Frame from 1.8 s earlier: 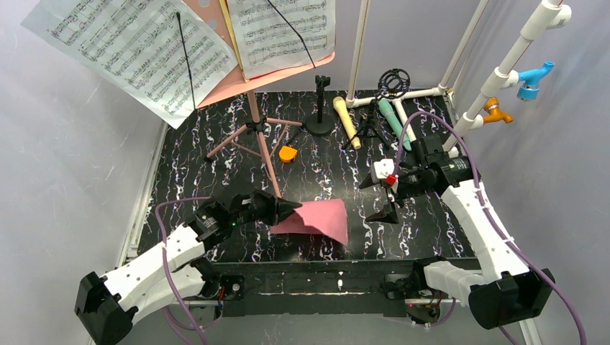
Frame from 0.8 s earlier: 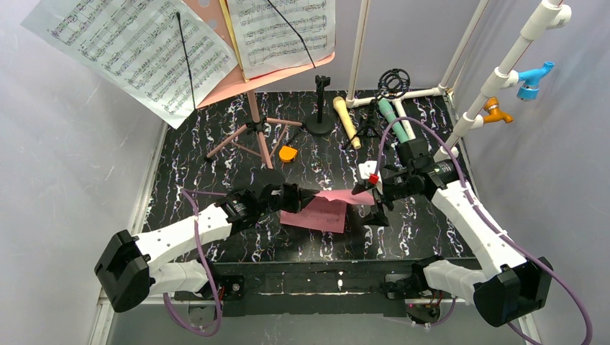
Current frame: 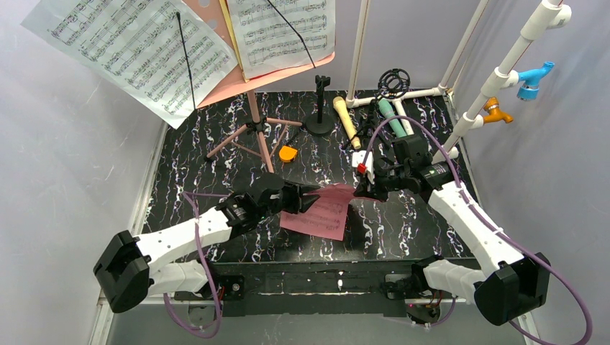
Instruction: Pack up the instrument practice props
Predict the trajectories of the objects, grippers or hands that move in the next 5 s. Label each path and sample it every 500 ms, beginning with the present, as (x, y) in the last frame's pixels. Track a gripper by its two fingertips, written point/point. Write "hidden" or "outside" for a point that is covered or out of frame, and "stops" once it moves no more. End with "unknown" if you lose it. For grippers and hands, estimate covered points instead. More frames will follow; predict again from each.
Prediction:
pink sheet music page: (320, 210) (343, 209) (374, 203) (382, 191) (387, 178) (389, 170) (390, 168) (393, 163) (406, 149) (417, 137) (417, 137)
robot's left gripper: (318, 194)/(318, 187) (295, 216)/(296, 189) (269, 211)/(286, 199) (242, 210)/(266, 209) (230, 213)/(254, 213) (224, 215)/(249, 214) (221, 215)/(247, 214) (218, 215)/(245, 214) stops
robot's right gripper: (353, 194)/(353, 194) (370, 188)/(370, 188) (394, 177)/(394, 177) (402, 174)/(402, 174) (402, 157)/(402, 157) (400, 143)/(400, 143) (402, 134)/(402, 134) (398, 143)/(398, 143) (414, 117)/(414, 117) (426, 105)/(426, 105) (427, 106)/(427, 106)

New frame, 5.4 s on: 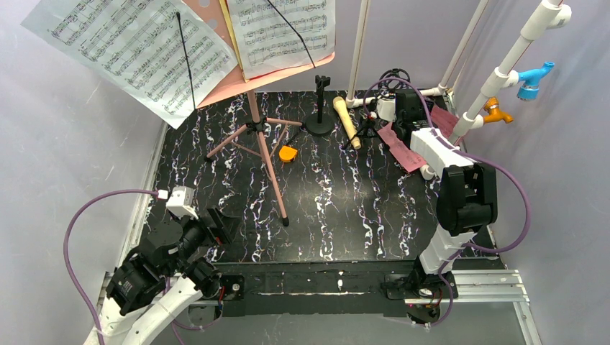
robot's left gripper: (214, 216)/(240, 217) (216, 210)/(242, 216) (211, 185)/(239, 198) (184, 167)/(219, 175) (183, 127)/(223, 131) (157, 123)/(201, 124) (163, 139)/(205, 139) (161, 137)/(201, 134) (142, 111)/(182, 98) (124, 97)/(156, 78) (145, 108)/(157, 86)
robot's right gripper: (427, 123)/(432, 104) (416, 142)/(425, 116) (383, 194)/(389, 167) (367, 226)/(371, 204) (366, 222)/(370, 199) stops

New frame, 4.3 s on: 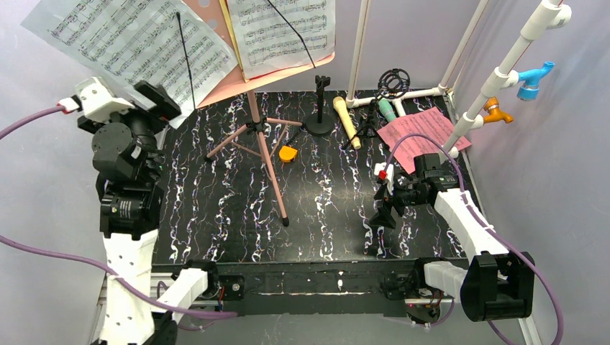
white sheet music page: (132, 45) (132, 45) (132, 45) (132, 46) (131, 48) (113, 51) (90, 57) (155, 79) (219, 104) (283, 156) (304, 201)
robot's left gripper: (123, 105)/(159, 85) (130, 93)/(159, 75) (150, 108)/(156, 87) (149, 83)/(147, 71) (128, 75)/(133, 67) (121, 73)/(121, 72) (71, 79)/(71, 78) (101, 80)/(102, 80) (168, 118)/(169, 119) (225, 142)/(226, 143) (261, 180)/(261, 181)
robot's right gripper: (369, 221)/(374, 198) (370, 222)/(375, 199) (370, 221)/(375, 199) (370, 222)/(375, 199) (370, 222)/(375, 199) (370, 223)/(375, 201) (370, 224)/(375, 201) (371, 223)/(375, 201) (373, 225)/(377, 202) (380, 206)/(384, 177) (380, 208)/(384, 180)

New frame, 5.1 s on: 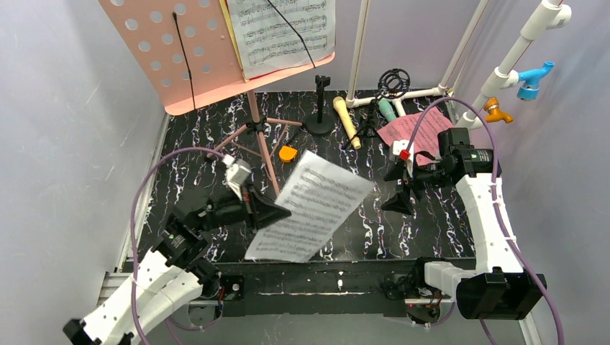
white sheet music page: (308, 209) (316, 212) (324, 215) (332, 218) (359, 197) (387, 165) (402, 140) (410, 139) (418, 141) stops
robot's left gripper: (291, 211)/(291, 211) (311, 226)/(311, 226) (320, 218)/(320, 219) (320, 214)/(321, 214) (284, 191)/(307, 209) (251, 199)/(276, 212) (244, 204)/(269, 214) stops
robot's right gripper: (380, 206)/(383, 179) (376, 215)/(376, 189) (368, 216)/(364, 193) (362, 205)/(362, 204) (377, 185)/(377, 185) (414, 140)/(414, 140) (430, 115)/(430, 115) (436, 110)/(436, 110) (442, 122)/(442, 122) (435, 128)/(440, 124) (424, 139)/(443, 122)

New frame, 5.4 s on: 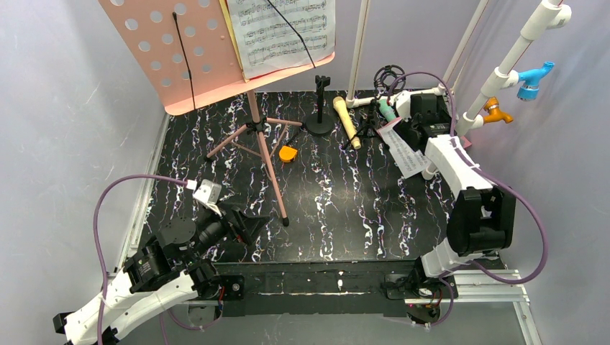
robot's left gripper: (247, 204)/(269, 215) (258, 204)/(278, 218) (268, 193)/(287, 213) (265, 195)/(285, 212) stops
robot's right gripper: (422, 140)/(444, 122) (401, 141)/(422, 121) (372, 192)/(384, 173) (362, 129)/(371, 105) (352, 53)/(361, 40) (346, 20)/(355, 10) (335, 22)/(343, 16) (332, 24)/(340, 18) (328, 28)/(335, 22) stops

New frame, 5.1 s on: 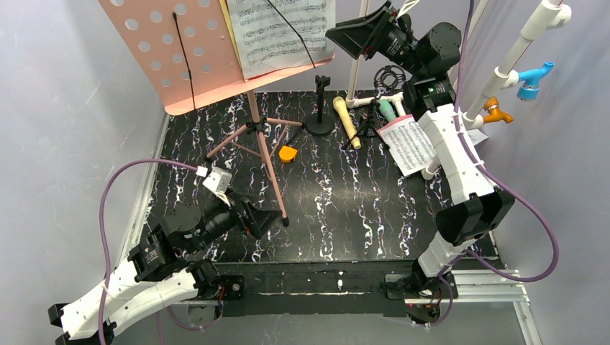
white sheet music page: (283, 32) (284, 32) (284, 32) (288, 30) (294, 27) (310, 20) (329, 13) (365, 25) (379, 48) (379, 85) (375, 117)
robot's left gripper: (260, 196)/(282, 209) (260, 196)/(282, 209) (260, 196)/(282, 209) (259, 197)/(281, 210) (258, 197)/(279, 211) (257, 198)/(278, 211) (257, 198)/(278, 211) (257, 198)/(277, 211) (259, 199)/(279, 213) (274, 198)/(292, 221) (280, 192)/(297, 220)
robot's right gripper: (327, 30)/(333, 25) (329, 29)/(331, 27) (321, 30)/(323, 27) (322, 20)/(322, 20) (335, 8)/(335, 8) outside outside outside outside (403, 45)/(403, 45) (389, 126)/(389, 126)

